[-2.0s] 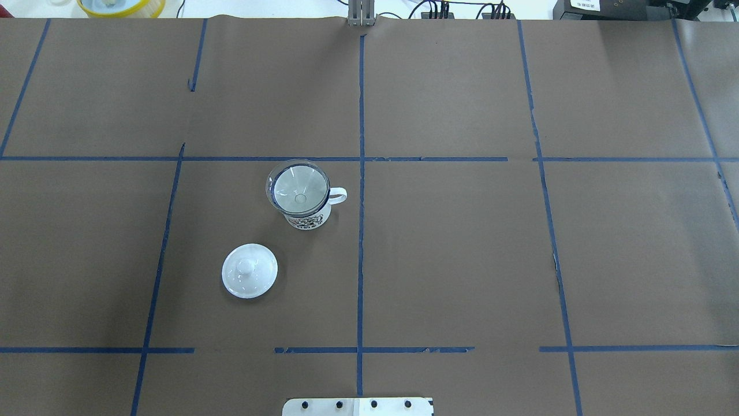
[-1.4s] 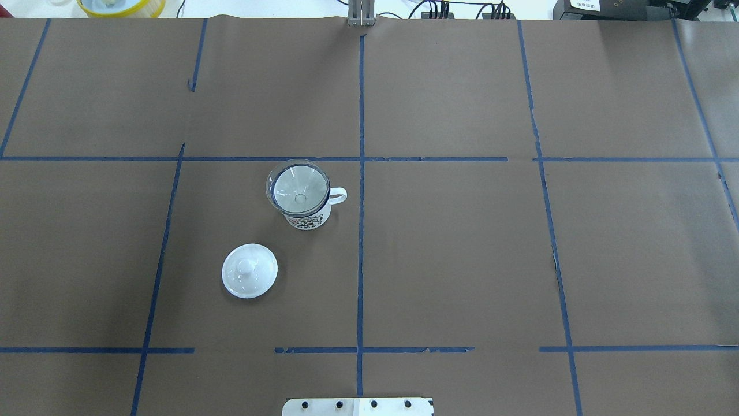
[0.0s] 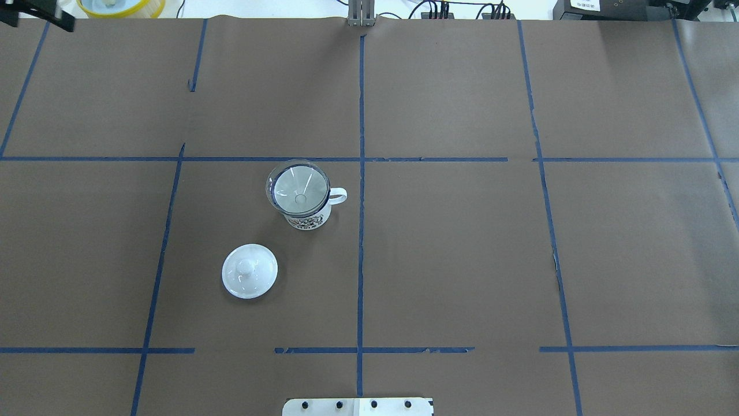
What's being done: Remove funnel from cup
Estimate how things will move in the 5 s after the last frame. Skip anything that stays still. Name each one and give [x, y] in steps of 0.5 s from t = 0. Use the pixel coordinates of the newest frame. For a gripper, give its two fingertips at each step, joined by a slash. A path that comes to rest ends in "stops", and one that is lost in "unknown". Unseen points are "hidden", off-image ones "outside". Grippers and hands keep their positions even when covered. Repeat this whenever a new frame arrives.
clear glass funnel: [298, 190] [298, 190] [298, 190] [298, 190] [298, 190] [298, 189] [296, 181] [283, 139] [272, 80] [273, 18] [249, 25]
robot's left gripper: [18, 21]/[69, 26] [212, 74]/[263, 61] [300, 142]/[348, 127] [311, 187]/[353, 176] [316, 188]/[337, 183] [322, 180]/[327, 179] [325, 172]/[326, 171] [311, 138]/[313, 138] [296, 44]/[297, 43] outside outside

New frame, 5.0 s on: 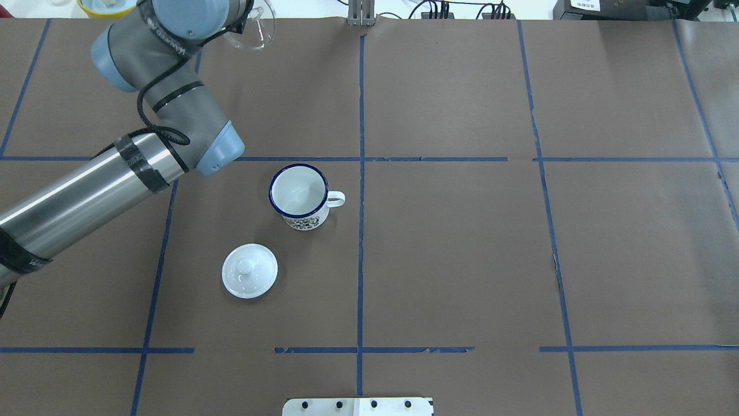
clear glass funnel: [249, 25] [251, 76] [251, 86] stops
robot's left gripper: outside [253, 51]/[253, 50] [254, 58]/[254, 57] [253, 62]/[253, 59] [255, 69]/[260, 48] [247, 84]/[273, 46] [189, 134]/[236, 121] [188, 188]/[236, 185] [216, 246]/[261, 246] [224, 272]/[267, 272] [231, 273]/[266, 273]

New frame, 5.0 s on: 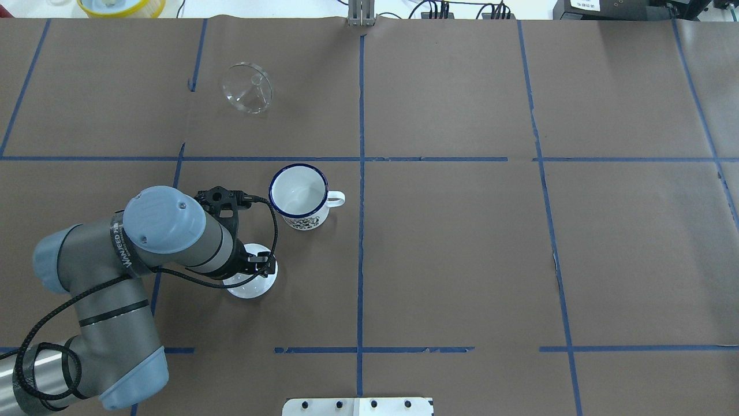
white round lid with knob: [249, 270] [249, 270] [249, 270] [249, 267] [248, 263] [246, 250] [248, 196] [275, 167] [285, 169] [290, 174] [292, 181]
robot's left gripper: [231, 273]/[266, 273] [230, 272]/[265, 272] [232, 270]/[262, 269] [231, 266]/[260, 266] [238, 266]/[255, 266] [234, 247]/[253, 246] [229, 184]/[249, 180] [264, 160]/[284, 155] [275, 161]/[293, 157] [278, 166]/[297, 161] [285, 181]/[303, 177]

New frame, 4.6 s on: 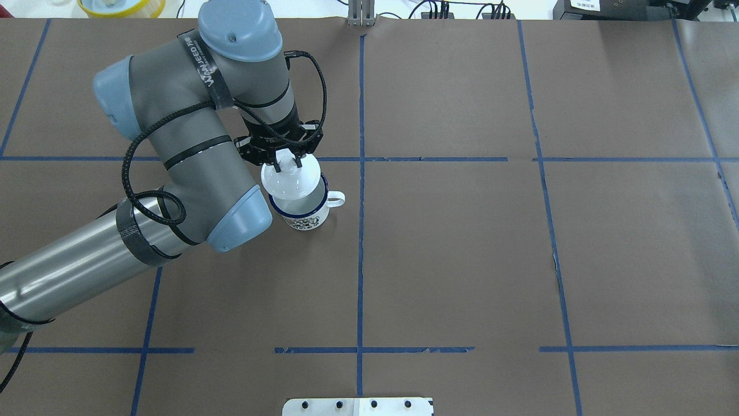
white round lid with knob: [291, 174] [292, 182] [294, 189] stops
robot's left gripper: [280, 168]/[298, 164] [285, 182]/[303, 178] [283, 185]/[301, 181] [287, 184]/[306, 179] [270, 179]/[318, 167] [191, 117]/[245, 114] outside/[40, 71] outside outside outside outside

